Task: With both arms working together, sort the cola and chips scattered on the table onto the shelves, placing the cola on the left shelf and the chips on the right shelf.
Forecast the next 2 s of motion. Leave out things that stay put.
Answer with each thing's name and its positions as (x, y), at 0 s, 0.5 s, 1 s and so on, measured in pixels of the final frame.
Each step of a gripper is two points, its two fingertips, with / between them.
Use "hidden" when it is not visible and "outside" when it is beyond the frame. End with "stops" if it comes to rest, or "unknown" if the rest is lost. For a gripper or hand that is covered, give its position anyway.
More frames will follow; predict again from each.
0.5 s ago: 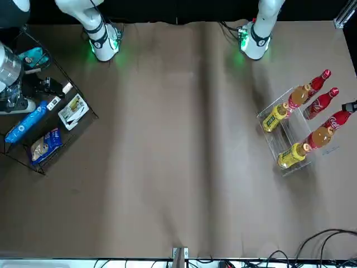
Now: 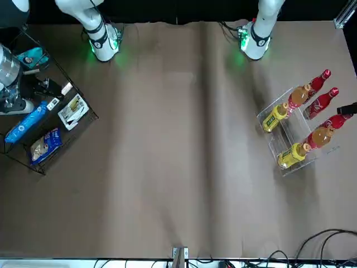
right gripper: (337, 109)/(341, 113) (335, 105)/(334, 113) (324, 103)/(323, 112) (305, 103)/(305, 113) (314, 86)/(313, 99)

